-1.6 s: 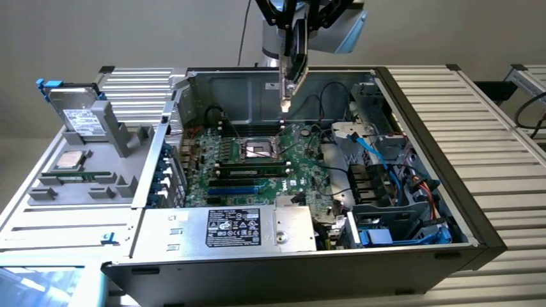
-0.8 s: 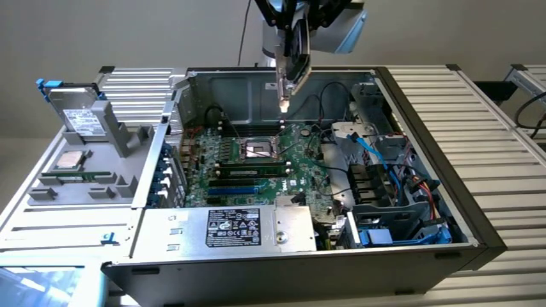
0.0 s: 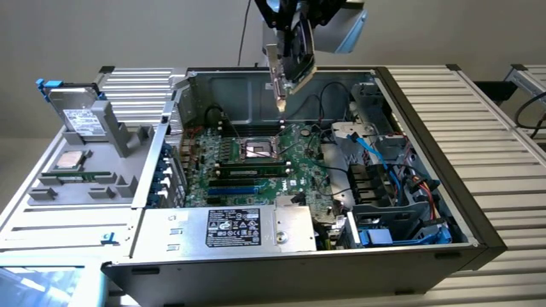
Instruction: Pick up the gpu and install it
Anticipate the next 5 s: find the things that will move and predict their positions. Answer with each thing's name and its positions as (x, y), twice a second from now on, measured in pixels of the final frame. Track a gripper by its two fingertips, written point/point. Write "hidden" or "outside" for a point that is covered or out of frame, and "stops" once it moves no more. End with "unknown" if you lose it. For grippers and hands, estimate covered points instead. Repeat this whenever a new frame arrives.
green graphics card with black fan: (292, 58) (291, 60) (288, 62) (285, 64) (281, 67) (277, 69) (274, 70) (272, 71) (270, 73) (268, 74) (267, 77)
gripper: (296, 50)/(284, 51) (294, 50)/(282, 51) (292, 52)/(281, 54) (287, 54)/(277, 56) (283, 56)/(273, 58) (279, 57)/(270, 60) (276, 59)/(266, 61) (274, 59)/(265, 62) (272, 62)/(264, 65) stops

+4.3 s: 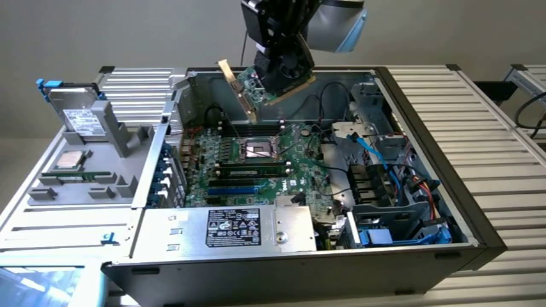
green graphics card with black fan: (269, 73) (268, 76) (266, 78) (264, 80) (263, 80) (257, 81) (252, 81) (247, 82) (246, 85) (245, 87) (246, 90)
gripper: (271, 63)/(263, 66) (270, 64)/(263, 67) (269, 65)/(262, 69) (267, 66)/(261, 70) (266, 66)/(260, 70) (261, 66)/(256, 70) (256, 66)/(251, 70) (251, 65)/(247, 69) (247, 67)/(243, 71) (252, 72)/(249, 77) (254, 75)/(251, 80)

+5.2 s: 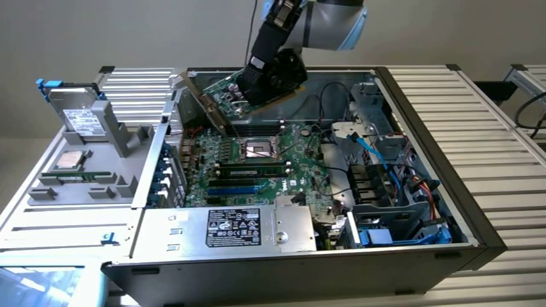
green graphics card with black fan: (247, 90) (246, 92) (245, 94) (245, 96) (243, 98) (240, 100) (239, 101) (240, 104) (240, 107) (238, 109) (237, 112)
gripper: (253, 75)/(250, 80) (254, 78)/(252, 83) (253, 79)/(251, 84) (253, 83)/(252, 88) (252, 85)/(251, 90) (248, 85)/(247, 90) (248, 87)/(248, 92) (250, 91)/(250, 96) (249, 94)/(249, 99) (248, 96)/(248, 102) (245, 96)/(244, 101)

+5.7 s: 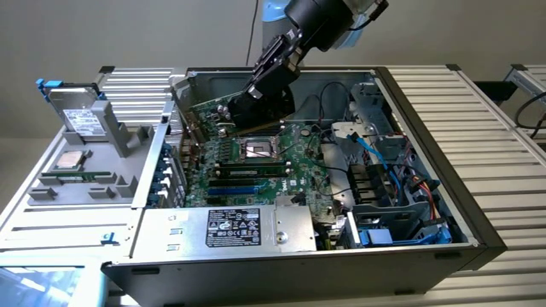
green graphics card with black fan: (235, 115) (233, 117) (232, 119) (230, 121) (229, 123) (228, 124) (227, 125) (226, 127) (224, 129) (225, 131) (225, 134)
gripper: (244, 101)/(243, 106) (243, 105)/(243, 111) (242, 107)/(242, 113) (240, 108)/(240, 114) (239, 110)/(238, 115) (238, 112)/(238, 117) (236, 112)/(236, 117) (234, 111)/(234, 117) (233, 115)/(233, 121) (233, 119)/(233, 125) (232, 122)/(232, 128)

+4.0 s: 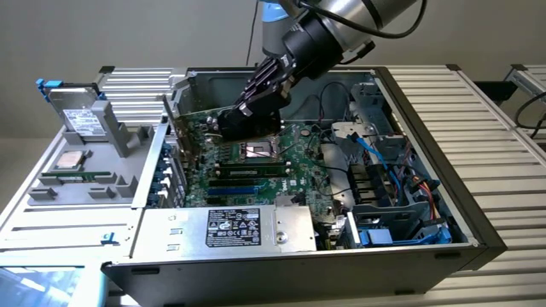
green graphics card with black fan: (224, 129) (225, 131) (225, 134) (225, 136) (225, 139) (225, 137) (228, 138) (229, 138) (229, 138) (229, 140) (229, 143)
gripper: (233, 115)/(233, 121) (233, 119)/(233, 125) (232, 122)/(232, 128) (232, 125)/(232, 132) (235, 128)/(235, 135) (234, 125)/(235, 132) (237, 125)/(237, 132) (238, 127)/(239, 134) (239, 127)/(240, 134) (239, 129)/(240, 136) (239, 133)/(240, 140)

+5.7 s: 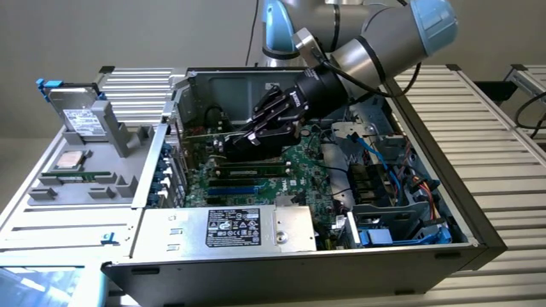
green graphics card with black fan: (229, 149) (229, 151) (229, 153) (229, 156) (229, 158) (229, 160) stops
gripper: (239, 139)/(240, 146) (239, 142)/(240, 149) (239, 143)/(240, 150) (239, 147)/(240, 154) (238, 149)/(239, 156) (237, 151)/(238, 159) (237, 153)/(238, 161) stops

